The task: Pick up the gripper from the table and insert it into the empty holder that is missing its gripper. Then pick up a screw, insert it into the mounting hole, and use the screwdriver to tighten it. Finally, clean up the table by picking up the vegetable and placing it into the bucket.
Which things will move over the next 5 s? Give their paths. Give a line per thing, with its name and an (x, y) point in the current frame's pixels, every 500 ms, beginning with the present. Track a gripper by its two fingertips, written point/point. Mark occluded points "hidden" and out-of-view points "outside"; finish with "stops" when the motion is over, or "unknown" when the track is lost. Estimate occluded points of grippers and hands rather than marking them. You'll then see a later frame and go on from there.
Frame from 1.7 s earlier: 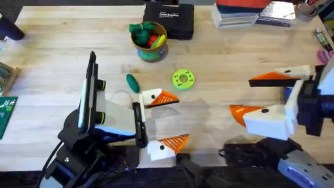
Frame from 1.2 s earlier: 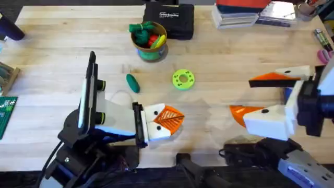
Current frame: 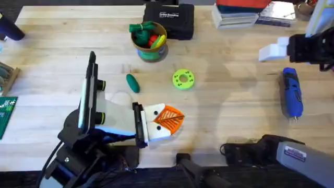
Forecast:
blue electric screwdriver: (293, 93) (293, 93) (293, 93) (293, 93) (292, 94) (291, 95) (299, 87) (302, 69) (304, 48) (264, 40) (227, 39)
right gripper: (262, 57)/(303, 61) (290, 64)/(329, 70) (290, 75)/(318, 84) (275, 78)/(301, 83) (277, 79)/(296, 84) (279, 81)/(291, 84) (289, 73)/(301, 77) (296, 54)/(308, 56) (302, 32)/(315, 31) (267, 17)/(286, 12) (230, 16)/(252, 6)

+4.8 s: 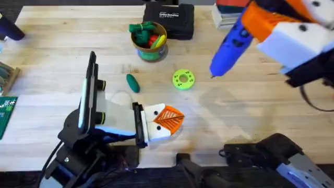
blue electric screwdriver: (240, 34) (207, 46) (175, 58) (156, 66) (155, 67) (154, 66) (155, 52) (160, 45) hidden (230, 56) (230, 56)
left gripper: (184, 115)/(184, 117) (184, 115)/(184, 117) (184, 115)/(184, 117) (184, 115)/(184, 117) (184, 115)/(184, 117) (184, 115)/(184, 117) (184, 115)/(184, 117) (184, 115)/(184, 117) (184, 115)/(184, 117) (183, 114)/(184, 118) (180, 100)/(189, 134)
right gripper: (246, 7)/(269, 0) (207, 29)/(226, 15) (167, 51)/(184, 31) (143, 64)/(158, 40) (142, 66)/(157, 42) (141, 65)/(157, 41) (140, 53)/(160, 29) (157, 47)/(176, 25) (217, 41)/(227, 27) (215, 63)/(219, 47) (206, 77)/(222, 46)

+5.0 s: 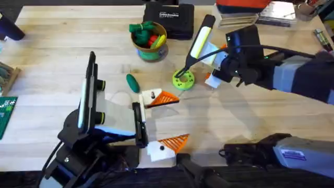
green toy cucumber: (133, 83) (133, 83) (133, 83) (133, 83) (133, 83) (133, 83) (133, 83) (133, 83) (134, 71) (140, 46) (145, 38)
left gripper: (180, 100)/(189, 134) (179, 93)/(190, 131) (133, 72)/(162, 84) (108, 71)/(142, 68) (109, 74)/(143, 71) (115, 76)/(150, 72) (117, 84)/(153, 79) (121, 88)/(147, 81) (128, 73)/(142, 69) (133, 48)/(148, 41) (137, 41)/(152, 32)
right gripper: (206, 77)/(222, 46) (200, 61)/(219, 33) (199, 60)/(218, 32) (199, 60)/(218, 32) (199, 60)/(218, 32) (199, 61)/(218, 33) (200, 64)/(218, 35) stops

